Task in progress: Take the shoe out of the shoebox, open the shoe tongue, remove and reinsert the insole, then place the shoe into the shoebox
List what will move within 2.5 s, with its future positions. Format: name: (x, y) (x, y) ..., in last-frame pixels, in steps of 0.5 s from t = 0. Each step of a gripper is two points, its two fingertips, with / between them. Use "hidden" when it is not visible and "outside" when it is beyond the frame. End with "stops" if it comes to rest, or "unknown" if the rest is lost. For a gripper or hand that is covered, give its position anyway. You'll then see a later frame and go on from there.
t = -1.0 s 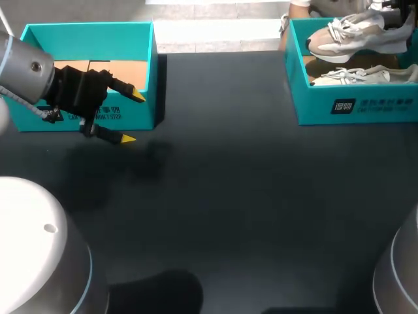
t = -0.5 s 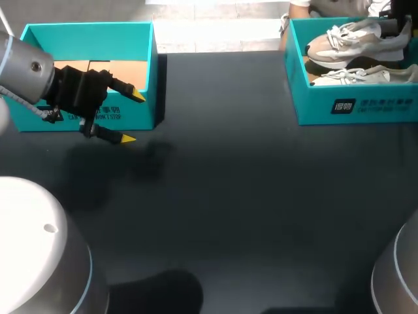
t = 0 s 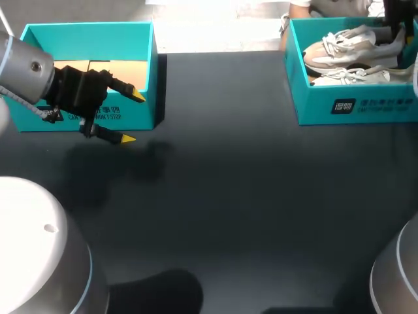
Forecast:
robot's right gripper: (402, 47)/(407, 46) (406, 57)/(410, 56) (399, 61)/(410, 58) (396, 55)/(413, 52) (400, 44)/outside (393, 36)/outside

